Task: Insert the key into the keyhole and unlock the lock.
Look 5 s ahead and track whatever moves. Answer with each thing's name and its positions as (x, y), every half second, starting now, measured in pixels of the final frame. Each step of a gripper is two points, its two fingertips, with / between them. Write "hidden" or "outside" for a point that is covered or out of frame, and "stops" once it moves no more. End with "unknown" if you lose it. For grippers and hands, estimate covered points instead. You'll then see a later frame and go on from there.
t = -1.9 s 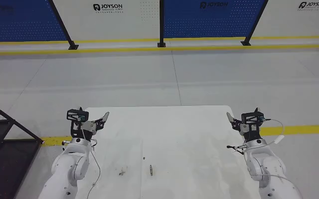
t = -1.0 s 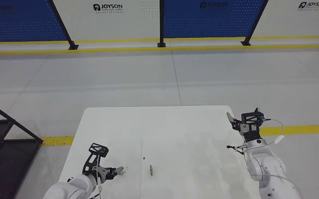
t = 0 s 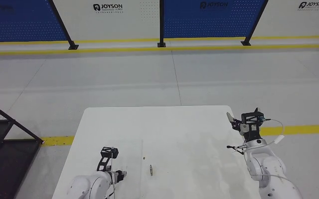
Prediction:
small silver key: hidden hidden hidden hidden hidden (121, 168) (120, 168) (120, 168) (120, 168) (121, 167) (128, 162)
brass padlock: (151, 170) (151, 170) (151, 170) (151, 170) (151, 170) (151, 170) (151, 170) (151, 170) (151, 169) (153, 161) (160, 155)
robot's left gripper: (108, 171)/(129, 174) (118, 172)/(129, 173) (120, 171)/(127, 172) (120, 169)/(121, 169) (123, 169)/(124, 169) (121, 165)/(122, 165) (121, 165)/(121, 165) (121, 165)/(121, 165) (121, 165)/(121, 165) (121, 165)/(121, 165) (128, 157)/(128, 158)
robot's right gripper: (225, 113)/(256, 109) (225, 113)/(256, 109) (225, 113)/(256, 109) (225, 113)/(256, 109) (225, 113)/(256, 109) (208, 126)/(238, 115) (159, 179)/(175, 152) (147, 185)/(162, 161) (145, 177)/(155, 163) (149, 165)/(149, 164) (156, 152)/(157, 151)

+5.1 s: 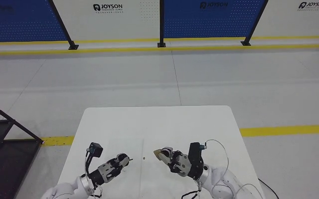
small silver key: (130, 160) (135, 163) (138, 161) (141, 158) (143, 157) stops
brass padlock: (161, 154) (164, 154) (161, 154) (157, 153) (154, 152) (153, 151) (152, 152) (151, 153) (155, 151) (153, 153) (152, 154)
robot's left gripper: (130, 157)/(130, 157) (135, 159)/(135, 159) (137, 157)/(138, 157) (139, 155)/(139, 155) (142, 153)/(142, 153) (141, 153)/(141, 154) (142, 153)/(142, 153) (143, 150)/(142, 158) (142, 153)/(141, 157) (143, 155)/(143, 155) (143, 155)/(143, 156)
robot's right gripper: (158, 153)/(158, 152) (161, 153)/(162, 152) (155, 149)/(155, 149) (153, 148)/(153, 148) (150, 151)/(150, 150) (150, 150)/(150, 149) (149, 151)/(149, 151) (148, 152)/(148, 151) (152, 149)/(152, 148) (150, 151)/(150, 151) (149, 152)/(149, 152)

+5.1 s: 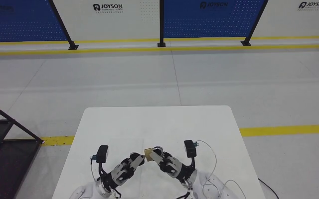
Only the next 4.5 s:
small silver key: (145, 156) (146, 155) (146, 155) (146, 156) (146, 155) (146, 154) (142, 159) (130, 179) stops
brass padlock: (152, 154) (153, 153) (153, 153) (153, 152) (153, 151) (152, 149) (147, 153) (131, 171) stops
robot's left gripper: (143, 155)/(143, 155) (144, 154)/(144, 154) (145, 155)/(146, 155) (146, 156)/(147, 156) (146, 154)/(146, 155) (140, 151)/(148, 163) (125, 156)/(124, 177) (102, 154)/(95, 168) stops
robot's right gripper: (149, 152)/(149, 151) (149, 152)/(149, 152) (149, 152)/(149, 152) (149, 152)/(149, 152) (150, 151)/(150, 151) (153, 147)/(153, 147) (142, 152)/(142, 152) (127, 175)/(128, 175) (119, 177)/(131, 168) (123, 169)/(139, 151)

